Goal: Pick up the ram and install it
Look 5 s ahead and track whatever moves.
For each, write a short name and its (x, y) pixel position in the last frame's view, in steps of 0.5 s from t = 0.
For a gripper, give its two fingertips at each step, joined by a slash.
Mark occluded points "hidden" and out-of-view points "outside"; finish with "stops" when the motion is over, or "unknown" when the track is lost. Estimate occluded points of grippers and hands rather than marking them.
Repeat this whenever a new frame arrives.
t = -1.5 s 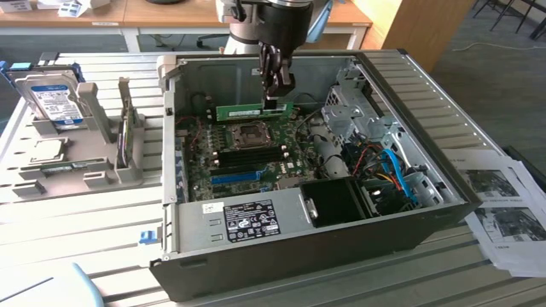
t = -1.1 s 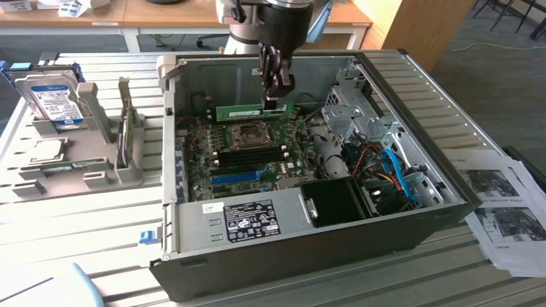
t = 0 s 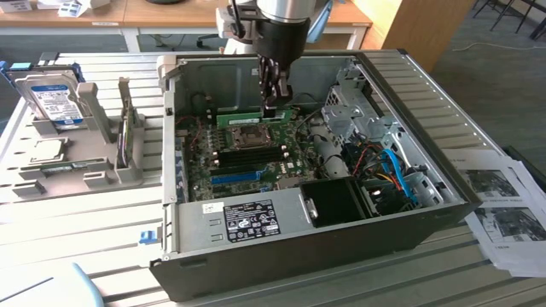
green RAM stick: (254, 119) (254, 122) (254, 126) (253, 129) (253, 133) (253, 136) (253, 140) (253, 143) stops
black robot gripper: (270, 118)/(269, 115) (269, 121)/(268, 119) (269, 125)/(268, 122) (268, 128)/(267, 126) (268, 132)/(267, 129) (267, 135)/(267, 132) (267, 138)/(266, 136) (267, 141)/(266, 139) stops

